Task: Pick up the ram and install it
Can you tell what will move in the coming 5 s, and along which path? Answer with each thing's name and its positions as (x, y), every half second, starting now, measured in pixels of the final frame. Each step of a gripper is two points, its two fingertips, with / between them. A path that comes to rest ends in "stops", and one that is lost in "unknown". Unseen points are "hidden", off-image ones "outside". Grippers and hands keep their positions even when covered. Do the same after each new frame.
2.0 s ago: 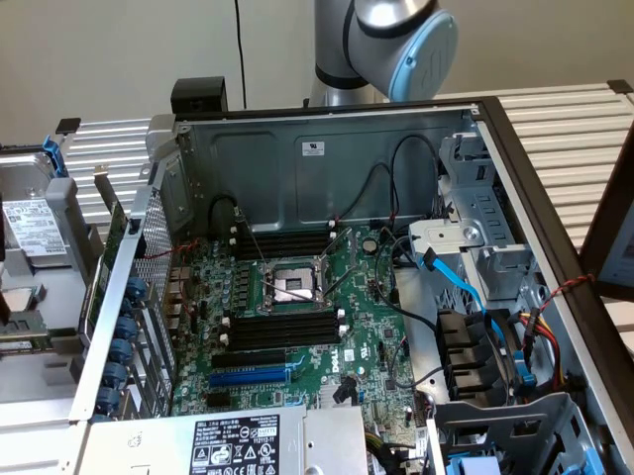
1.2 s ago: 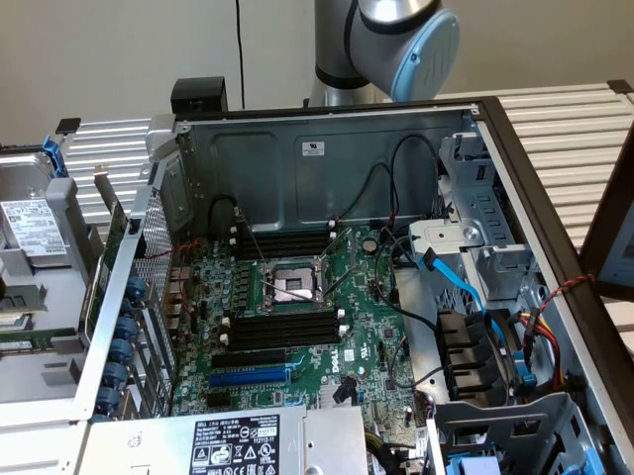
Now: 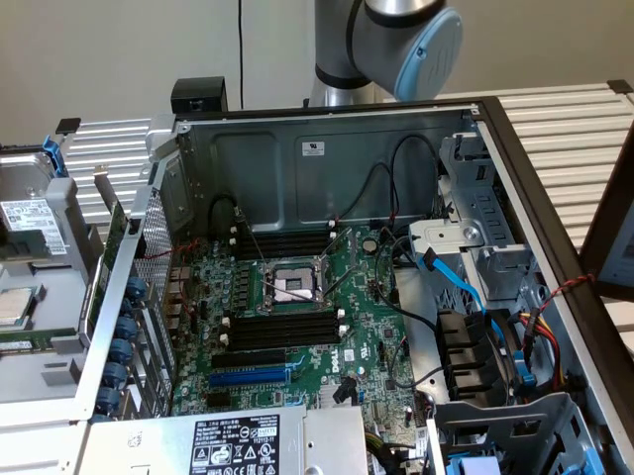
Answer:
green RAM stick: (19, 245) (22, 224) (28, 209) (40, 203) (52, 197) (64, 190) (78, 185) (104, 183) (130, 181) (155, 178) (179, 175)
black robot gripper: outside outside (13, 210)/(15, 204) (34, 204)/(36, 198) (55, 197)/(57, 191) (76, 190)/(78, 184) (98, 184)/(100, 179) (124, 182)/(126, 176) (150, 180)/(151, 174) (176, 177)/(177, 171) (200, 174)/(201, 168)

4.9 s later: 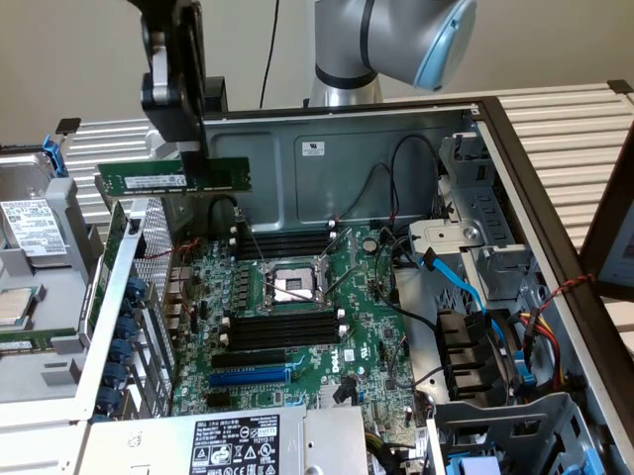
green RAM stick: (174, 176) (196, 170) (218, 165) (240, 159) (255, 157) (265, 162) (270, 173) (272, 183) (274, 193) (277, 201) (280, 209)
black robot gripper: (196, 175)/(197, 169) (218, 169)/(218, 163) (239, 164)/(240, 158) (261, 158)/(261, 152) (276, 156)/(276, 150) (285, 161)/(285, 155) (289, 172)/(289, 166) (292, 182)/(292, 176) (294, 191)/(294, 185) (296, 200)/(296, 194) (299, 208)/(299, 203)

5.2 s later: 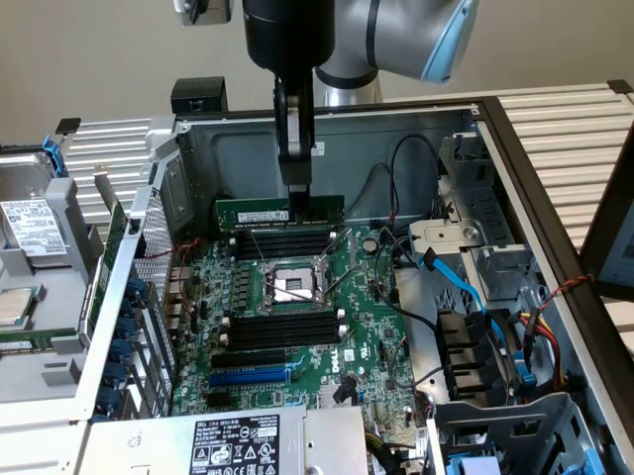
green RAM stick: (280, 213) (283, 221) (284, 229) (284, 237) (284, 242) (283, 249) (283, 258) (283, 266) (283, 272) stops
black robot gripper: (299, 212)/(299, 206) (302, 220)/(302, 214) (303, 228)/(303, 222) (303, 236)/(303, 230) (302, 241)/(302, 235) (302, 248)/(302, 242) (302, 257)/(302, 251) (301, 265)/(301, 259) (300, 271)/(300, 265) stops

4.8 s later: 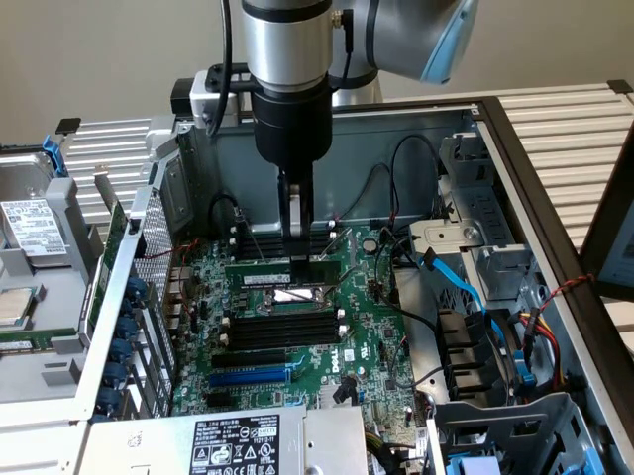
green RAM stick: (282, 276) (282, 279) (282, 283) (282, 289) (282, 293) (282, 294) (282, 296) (282, 299) (281, 302) stops
black robot gripper: (299, 275)/(299, 269) (299, 278)/(299, 272) (299, 282)/(299, 276) (299, 288)/(299, 282) (298, 292)/(298, 286) (298, 293)/(298, 287) (298, 295)/(298, 289) (298, 298)/(298, 292) (298, 302)/(298, 296) stops

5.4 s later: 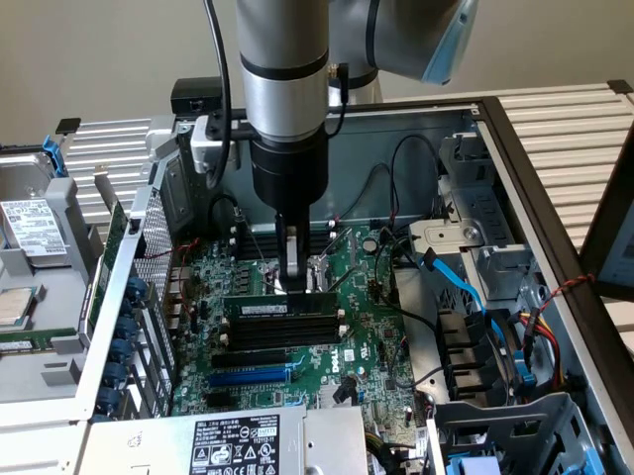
green RAM stick: (280, 307) (281, 307) (282, 309) (282, 311) (283, 313) (283, 315) (283, 318) stops
black robot gripper: (296, 307)/(296, 301) (297, 307)/(297, 301) (298, 308)/(298, 302) (298, 310)/(298, 304) (298, 312)/(298, 306) (298, 314)/(298, 308) (298, 317)/(298, 311) stops

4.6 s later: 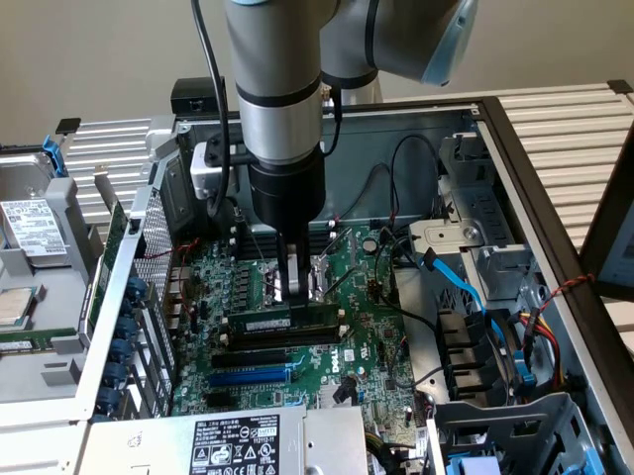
black robot gripper: (298, 320)/(298, 314) (298, 320)/(298, 314) (298, 321)/(298, 315) (298, 322)/(298, 316) (298, 323)/(298, 317) (298, 323)/(298, 318) (297, 324)/(297, 318) (295, 326)/(295, 320) (292, 328)/(292, 321) stops

